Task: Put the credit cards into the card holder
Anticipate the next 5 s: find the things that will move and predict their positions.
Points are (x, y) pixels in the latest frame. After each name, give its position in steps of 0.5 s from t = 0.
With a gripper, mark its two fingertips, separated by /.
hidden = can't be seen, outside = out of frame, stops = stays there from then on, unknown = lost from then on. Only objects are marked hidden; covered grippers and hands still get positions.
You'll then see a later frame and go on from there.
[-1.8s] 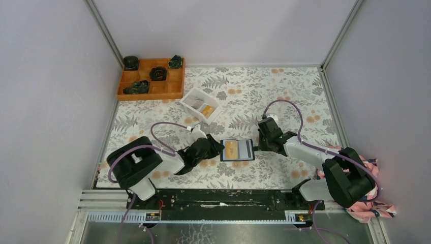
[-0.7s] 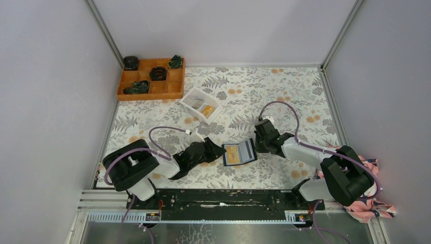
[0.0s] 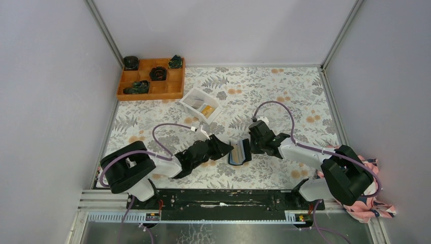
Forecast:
black card holder: (240, 153) (239, 155) (231, 159) (229, 160) (230, 160) (233, 159) stops
robot's left gripper: (230, 148)/(233, 147) (238, 147)/(241, 146) (239, 149)/(242, 148) (211, 159)/(219, 157) (210, 161)/(219, 157) (216, 161)/(225, 157) (225, 161)/(234, 156) (227, 160)/(236, 156) (226, 158)/(236, 156) (232, 154)/(242, 152) (232, 159)/(242, 156)

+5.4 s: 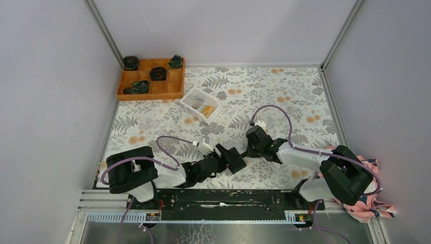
robot's left gripper: (230, 161)/(239, 155) (228, 161)/(235, 153) (228, 160)/(234, 153) (228, 160)/(234, 153) (228, 160)/(234, 153) (228, 160)/(234, 153) (228, 160)/(234, 154) (228, 159)/(230, 158) stops
robot's right gripper: (247, 152)/(247, 152) (246, 154)/(248, 154) (247, 152)/(250, 152) (248, 152)/(250, 151) (247, 152)/(249, 152) (246, 152)/(246, 152) (239, 154)/(239, 154) (236, 158)/(236, 158) stops

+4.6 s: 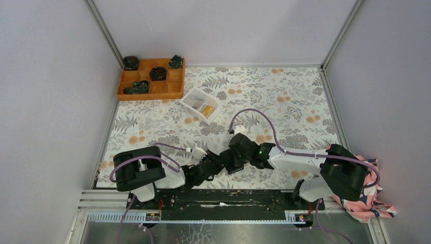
robot's left gripper: (228, 159)/(229, 158) (228, 159)/(229, 158) (228, 159)/(229, 158) (228, 158)/(229, 158) (227, 158)/(228, 157) (227, 156)/(228, 155) (227, 154)/(229, 153) (232, 151)/(233, 151) (237, 151)/(237, 151) stops

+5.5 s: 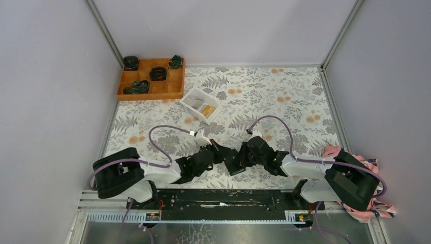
black card holder: (234, 162) (234, 162) (234, 162) (234, 162) (234, 162) (235, 163) (237, 165) (240, 167) stops
robot's left gripper: (230, 149)/(230, 149) (235, 155)/(235, 155) (232, 156)/(232, 156) (233, 150)/(233, 150) (233, 157)/(233, 157) (232, 156)/(232, 156) (229, 156)/(229, 156) (228, 157)/(228, 157) (229, 157)/(229, 157) (227, 158)/(227, 158) (226, 165)/(226, 165)
robot's right gripper: (235, 162)/(235, 162) (235, 162)/(235, 162) (235, 161)/(235, 161) (235, 161)/(235, 161) (235, 160)/(235, 160) (235, 160)/(235, 160) (235, 163)/(237, 163) (238, 166)/(240, 166) (237, 168)/(240, 168) (235, 166)/(238, 166) (240, 160)/(244, 159)

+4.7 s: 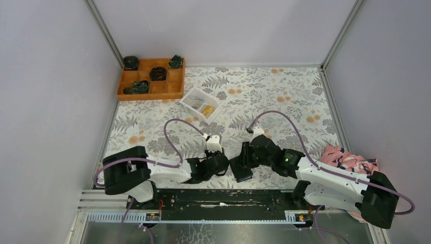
robot's left gripper: (226, 159)/(226, 159) (229, 168)/(229, 168) (231, 169)/(231, 169) stops
robot's right gripper: (237, 161)/(240, 161) (242, 160)/(246, 159) (245, 163)/(250, 161) (245, 162)/(249, 161) (247, 161)/(247, 161) (247, 162)/(247, 162) (246, 164)/(246, 164) stops

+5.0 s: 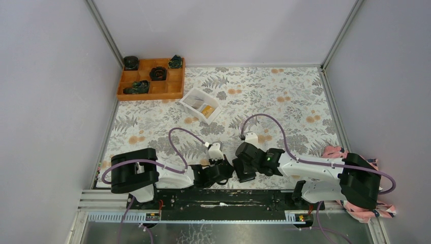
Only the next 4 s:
black card holder: (244, 169) (245, 168) (247, 166) (248, 162) (248, 159) (248, 156) stops
robot's left gripper: (233, 169)/(233, 169) (234, 169)/(234, 169) (234, 169)/(234, 169) (236, 161)/(236, 161) (244, 158)/(244, 158) (246, 149)/(246, 149) (238, 153)/(238, 153) (237, 162)/(237, 162) (239, 160)/(239, 160)
robot's right gripper: (245, 166)/(245, 166) (246, 166)/(246, 166) (246, 163)/(246, 163) (246, 160)/(246, 160) (248, 156)/(248, 156) (247, 151)/(247, 151) (244, 149)/(247, 150) (244, 142)/(247, 143) (257, 145)/(258, 146)

